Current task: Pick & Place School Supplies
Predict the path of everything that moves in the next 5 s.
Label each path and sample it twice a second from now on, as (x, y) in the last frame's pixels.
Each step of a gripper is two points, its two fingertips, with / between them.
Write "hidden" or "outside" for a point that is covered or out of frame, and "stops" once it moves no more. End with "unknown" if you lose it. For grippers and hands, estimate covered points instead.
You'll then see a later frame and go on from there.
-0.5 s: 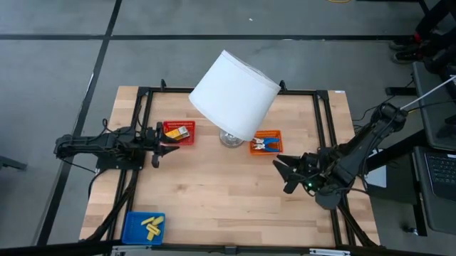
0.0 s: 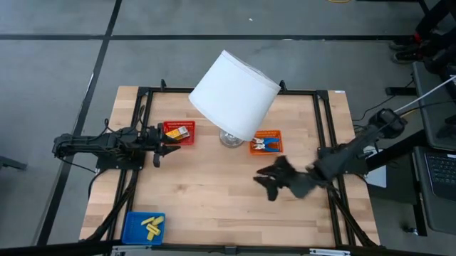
robot's right gripper: (255, 176)/(259, 170) (241, 162)/(239, 153) (279, 160)/(275, 150) (286, 163)/(282, 154) (292, 160)/(288, 152) stops

